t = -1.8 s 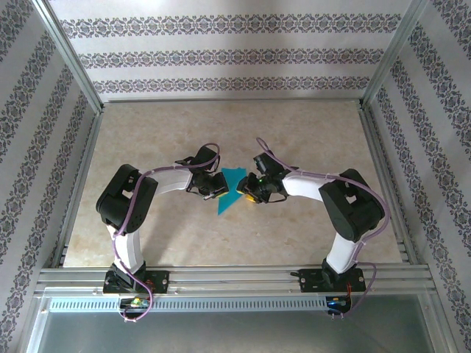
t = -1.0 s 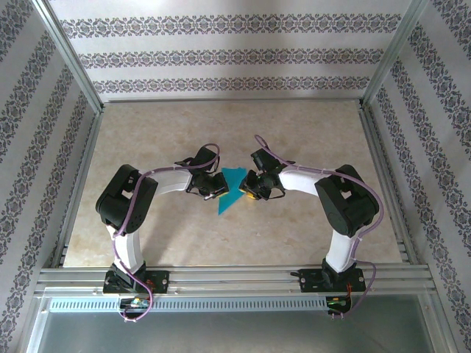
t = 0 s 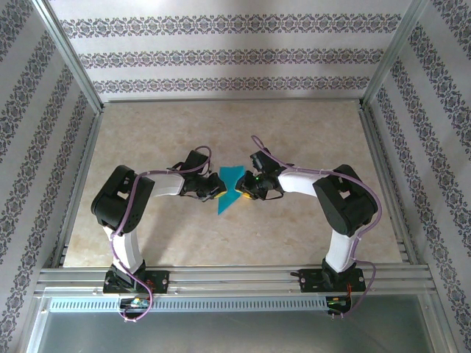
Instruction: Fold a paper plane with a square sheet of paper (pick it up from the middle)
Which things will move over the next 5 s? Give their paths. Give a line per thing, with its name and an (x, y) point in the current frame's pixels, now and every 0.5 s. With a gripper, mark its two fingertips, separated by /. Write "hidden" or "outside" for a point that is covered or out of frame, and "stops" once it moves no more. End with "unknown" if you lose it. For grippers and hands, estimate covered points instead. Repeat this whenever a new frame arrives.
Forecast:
folded blue paper: (230, 185) (229, 185) (228, 185) (233, 181) (242, 175) (253, 175) (256, 178) (258, 182) (257, 184) stops
robot's left gripper: (224, 193)/(225, 192) (222, 192)/(224, 191) (222, 192)/(223, 191) (222, 192)/(224, 190) (218, 181)/(227, 177) (233, 188)/(247, 195) (244, 190)/(254, 200) (246, 191)/(249, 193) (245, 195)/(246, 196) (246, 196)/(247, 198) (246, 196)/(248, 199)
robot's right gripper: (237, 190)/(242, 193) (240, 191)/(244, 193) (241, 190)/(243, 191) (241, 189)/(242, 189) (252, 175)/(252, 176) (263, 178)/(263, 178) (261, 178)/(262, 178) (260, 177)/(262, 181) (259, 180)/(265, 190) (255, 180)/(261, 190) (256, 184)/(258, 188)

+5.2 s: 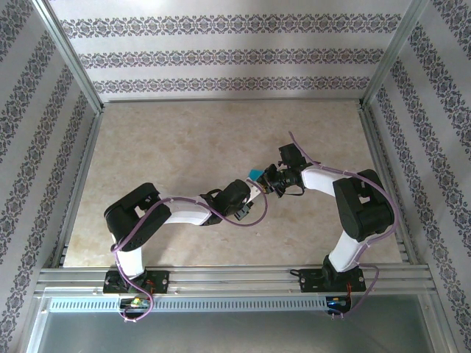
robot's right gripper: (256, 185)/(257, 187) (256, 186)/(256, 187) (256, 186)/(256, 187) (253, 181)/(260, 191) (260, 171)/(270, 187) (264, 167)/(274, 184) (266, 168)/(276, 185) (268, 167)/(278, 184) (262, 173)/(270, 181) (252, 184)/(256, 187) (248, 186)/(250, 187)

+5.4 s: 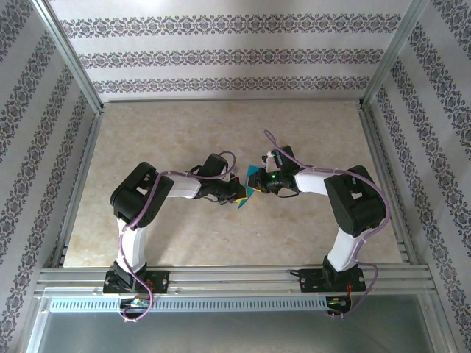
robot's right gripper: (248, 185)/(250, 186) (249, 187)/(251, 188) (250, 187)/(252, 189) (248, 188)/(251, 189) (247, 188)/(250, 189) (247, 188)/(250, 189) (247, 188)/(249, 189) (246, 187)/(250, 189) (244, 178)/(249, 180) (250, 182)/(256, 185) (263, 176)/(270, 180)

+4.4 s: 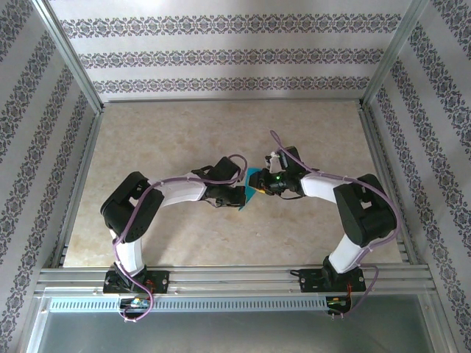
robot's right gripper: (248, 184)/(254, 187) (263, 177)/(269, 182) (258, 177)/(265, 182) (253, 181)/(259, 185) (252, 182)/(258, 186) (251, 182)/(257, 187) (253, 181)/(259, 186) (253, 182)/(259, 186) (248, 189)/(253, 192) stops

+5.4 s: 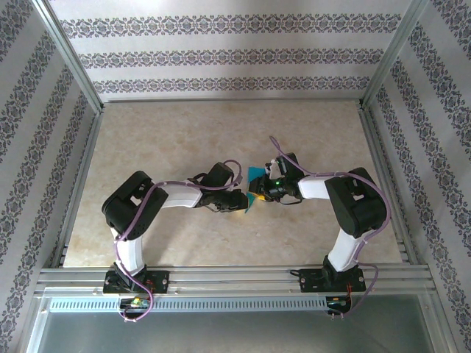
robot's right gripper: (248, 190)/(253, 194) (248, 190)/(253, 194) (248, 191)/(253, 194) (248, 191)/(253, 194) (248, 191)/(253, 194) (248, 191)/(253, 194) (248, 191)/(253, 194) (248, 190)/(253, 194) (250, 185)/(255, 189) stops

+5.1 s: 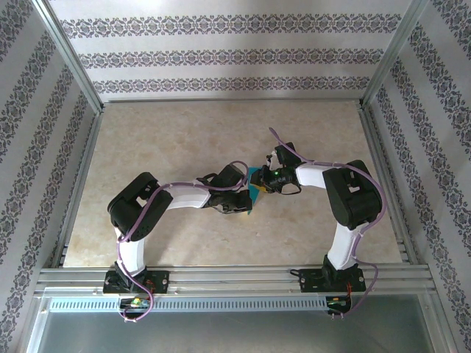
folded blue paper: (255, 184) (255, 184) (255, 184) (255, 184) (254, 184) (249, 184) (241, 188) stops
robot's left gripper: (250, 209)/(251, 209) (250, 210)/(252, 210) (256, 201)/(256, 201) (252, 207)/(252, 207) (250, 216)/(250, 216) (240, 200)/(240, 200) (241, 201)/(241, 201) (238, 206)/(239, 206) stops
robot's right gripper: (251, 183)/(256, 187) (252, 183)/(257, 187) (251, 184)/(256, 187) (252, 184)/(256, 187) (252, 183)/(256, 187) (244, 183)/(248, 187) (238, 186)/(243, 190) (242, 181)/(247, 185) (241, 184)/(245, 186) (244, 174)/(249, 176) (241, 175)/(246, 176)

